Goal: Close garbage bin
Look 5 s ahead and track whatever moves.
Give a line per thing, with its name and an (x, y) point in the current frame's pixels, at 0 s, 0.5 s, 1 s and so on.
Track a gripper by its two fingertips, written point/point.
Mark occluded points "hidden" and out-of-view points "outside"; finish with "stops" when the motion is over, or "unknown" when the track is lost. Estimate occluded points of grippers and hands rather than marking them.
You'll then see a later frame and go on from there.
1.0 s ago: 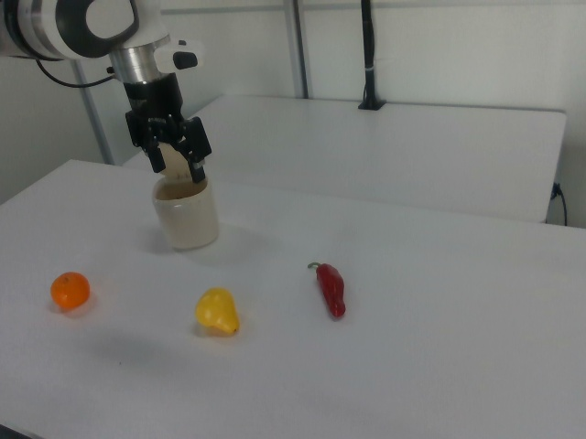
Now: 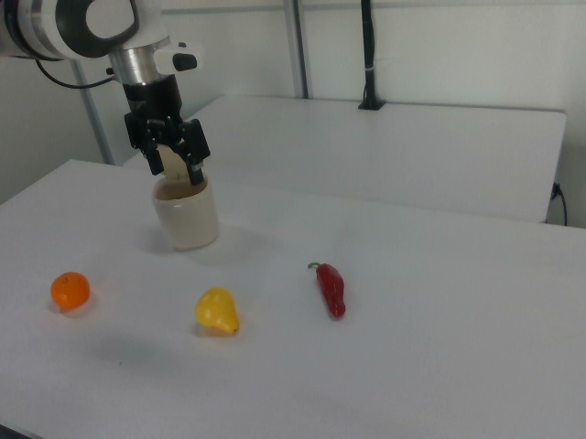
gripper: (197, 182)/(162, 173) (197, 184)/(166, 177) (184, 185)/(183, 185) (184, 185)/(183, 185) (196, 175)/(196, 175) (209, 143)/(209, 142) (199, 113)/(199, 113) (190, 106)/(189, 106) (178, 111)/(178, 111) (173, 127)/(173, 127) (172, 124)/(172, 124)

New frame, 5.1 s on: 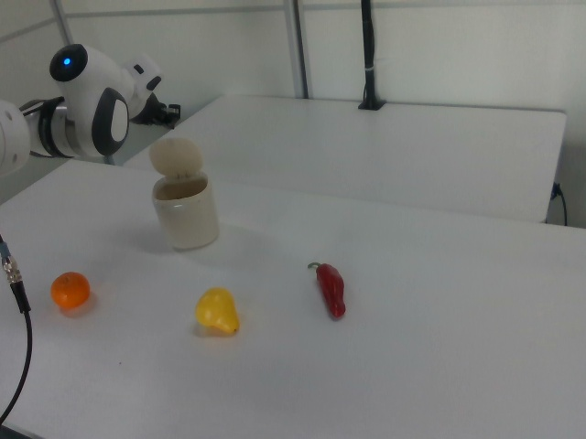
cream garbage bin lid: (176, 158) (176, 160) (176, 163) (177, 171) (179, 179) (180, 184) stops
gripper: (172, 125)/(172, 125) (173, 134)/(173, 134) (172, 150)/(172, 150) (174, 160)/(173, 160) (176, 179)/(176, 179) (178, 191)/(178, 191) (178, 191)/(178, 191) (175, 183)/(175, 183) (175, 176)/(175, 176) (184, 181)/(183, 181) (197, 188)/(181, 185)

